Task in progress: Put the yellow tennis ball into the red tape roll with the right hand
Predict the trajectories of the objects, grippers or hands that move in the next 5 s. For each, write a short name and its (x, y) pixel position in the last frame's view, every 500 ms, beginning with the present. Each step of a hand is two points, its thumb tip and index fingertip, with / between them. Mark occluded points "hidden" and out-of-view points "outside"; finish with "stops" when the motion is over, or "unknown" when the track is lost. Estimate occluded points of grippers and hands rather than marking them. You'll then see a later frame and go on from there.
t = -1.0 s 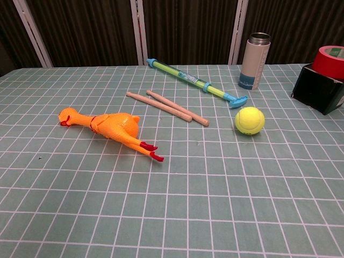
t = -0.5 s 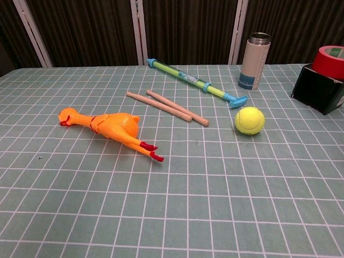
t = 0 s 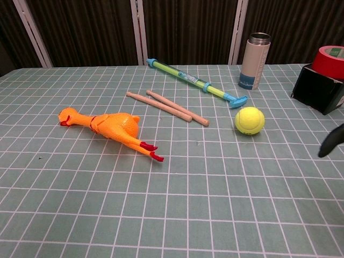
yellow tennis ball: (249, 120) (249, 120) (249, 120) (249, 120) (251, 116) (259, 107) (272, 97) hidden (290, 92) (290, 92) (297, 92)
black robot hand: (343, 169)/(320, 156) (273, 154)/(256, 152) (227, 149)/(214, 127) (231, 140)/(220, 119) (240, 127)/(230, 109) (248, 120)/(239, 103) (257, 100)/(250, 82) (252, 85)/(246, 70) (254, 72)/(249, 59) (264, 77)/(260, 65) (274, 81)/(271, 69)

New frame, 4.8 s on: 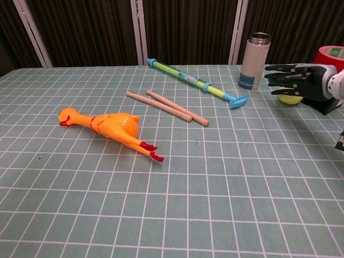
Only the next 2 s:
yellow tennis ball: (290, 92) (308, 90) (316, 88) (319, 88) (319, 88)
black robot hand: (268, 80)/(264, 68) (283, 83)/(281, 70) (295, 88)/(291, 73) (295, 102)/(283, 81) (321, 144)/(293, 101)

